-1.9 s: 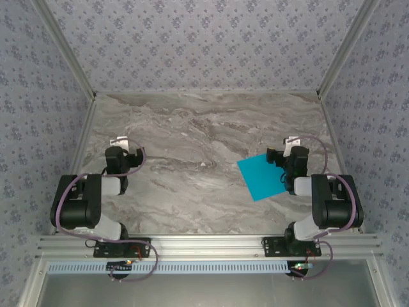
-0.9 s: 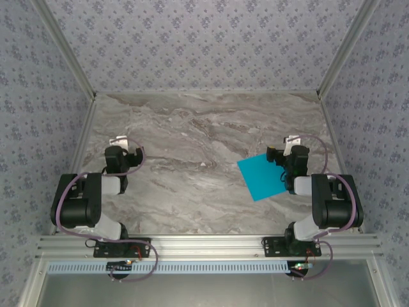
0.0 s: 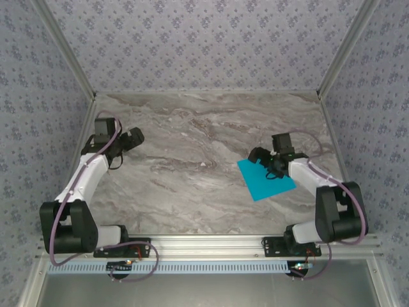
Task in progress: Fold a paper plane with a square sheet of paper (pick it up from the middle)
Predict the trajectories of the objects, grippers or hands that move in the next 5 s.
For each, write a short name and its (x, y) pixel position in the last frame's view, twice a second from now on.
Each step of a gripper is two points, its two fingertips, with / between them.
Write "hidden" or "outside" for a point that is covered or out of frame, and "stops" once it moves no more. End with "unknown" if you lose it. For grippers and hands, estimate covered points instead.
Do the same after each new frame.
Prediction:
blue paper sheet: (266, 175) (239, 174) (217, 175) (217, 175) (224, 184) (224, 184) (224, 184) (225, 184) (224, 183) (222, 182) (203, 161)
robot's left gripper: (119, 146)/(138, 136) (128, 149)/(147, 138) (143, 162)/(160, 150) (151, 164)/(166, 151) (157, 168)/(172, 155) (157, 168)/(172, 156) (157, 168)/(172, 156) (157, 168)/(173, 156) (158, 169)/(173, 156) (161, 169)/(175, 156) (173, 160)/(181, 146)
robot's right gripper: (252, 158)/(270, 168) (234, 163)/(253, 172) (198, 163)/(218, 168) (209, 154)/(228, 158) (223, 173)/(245, 175) (212, 178)/(234, 177) (214, 181)/(232, 180) (215, 180)/(234, 180) (215, 185)/(237, 186) (222, 182)/(227, 182) (205, 162)/(207, 163)

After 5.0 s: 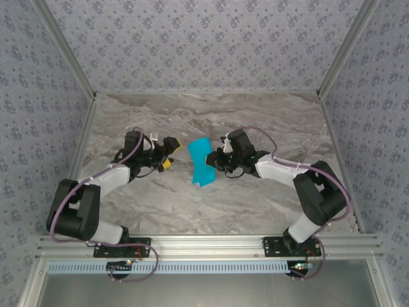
blue paper sheet: (203, 161) (205, 168) (204, 166) (206, 167) (208, 169) (211, 170) (211, 172) stops
robot's left gripper: (173, 160)/(181, 146) (186, 167)/(192, 155) (192, 167)/(196, 157) (198, 161)/(198, 160) (200, 162)/(200, 162) (212, 160)/(212, 160) (202, 170)/(202, 170) (205, 167)/(205, 167) (190, 164)/(200, 158) (186, 164)/(196, 159) (191, 167)/(199, 162)
robot's right gripper: (205, 162)/(207, 164) (207, 168)/(210, 171) (206, 164)/(209, 168) (206, 164)/(210, 169) (219, 156)/(230, 166) (228, 160)/(240, 170) (223, 168)/(237, 175) (215, 171)/(227, 175) (218, 173)/(227, 176) stops

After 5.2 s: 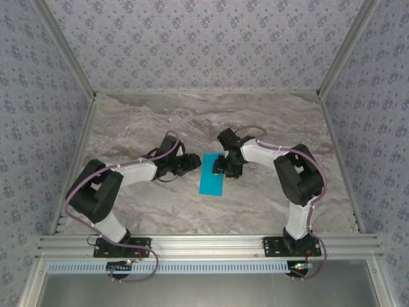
robot's left gripper: (193, 168)/(200, 163) (204, 168)/(207, 166) (207, 170)/(209, 169) (206, 173)/(208, 172) (206, 173)/(207, 172) (205, 174)/(206, 173) stops
robot's right gripper: (216, 175)/(227, 177) (216, 175)/(228, 178) (217, 176)/(228, 178) (217, 176)/(228, 179) (217, 176)/(228, 179) (216, 174)/(227, 177) (216, 165)/(219, 166) (212, 171)/(212, 171) (216, 172)/(216, 172) (218, 168)/(219, 168) (223, 163)/(223, 163)

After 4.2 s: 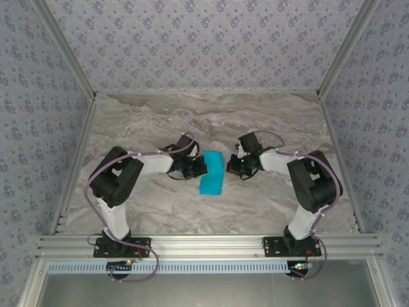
robot's right gripper: (227, 171)/(227, 171) (214, 167)/(214, 167) (231, 160)/(232, 160) (215, 161)/(215, 161) (232, 149)/(232, 149) (214, 171)/(214, 171) (227, 179)/(227, 179) (214, 183)/(214, 183) (224, 191)/(224, 191) (213, 185)/(214, 185) (228, 197)/(229, 197)

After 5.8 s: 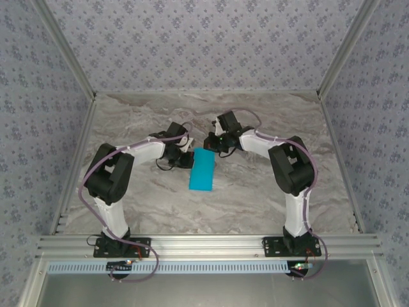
robot's left gripper: (191, 166)/(191, 166) (183, 156)/(183, 156) (194, 158)/(194, 158) (205, 169)/(205, 169) (210, 174)/(210, 174) (210, 176)/(210, 176) (209, 177)/(209, 177) (208, 179)/(208, 179) stops
robot's right gripper: (204, 148)/(204, 148) (207, 154)/(207, 154) (213, 156)/(213, 156) (209, 166)/(209, 167) (209, 167)/(209, 167) (209, 166)/(209, 166) (209, 167)/(210, 167) (209, 166)/(210, 166) (215, 150)/(216, 151) (210, 151)/(211, 151) (210, 157)/(211, 158)

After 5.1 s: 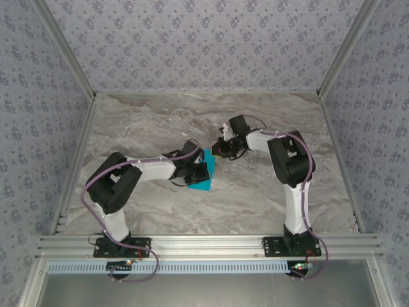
blue paper sheet: (202, 169) (202, 169) (202, 169) (202, 169) (202, 169) (202, 170) (203, 171) (203, 170) (203, 170) (204, 173) (206, 177)
robot's left gripper: (207, 180)/(207, 180) (207, 180)/(207, 179) (211, 172)/(212, 172) (215, 170)/(215, 170) (212, 175)/(212, 175) (215, 179)/(215, 179) (214, 187)/(214, 187) (211, 193)/(211, 193) (188, 173)/(192, 171) (155, 175)/(167, 166) (154, 178)/(167, 166)
robot's right gripper: (211, 154)/(212, 154) (210, 155)/(210, 156) (208, 161)/(209, 161) (208, 161)/(209, 162) (208, 162)/(209, 162) (208, 163)/(209, 163) (209, 163)/(209, 163) (209, 163)/(209, 164) (207, 162)/(207, 162) (188, 166)/(195, 165) (195, 183)/(201, 180)

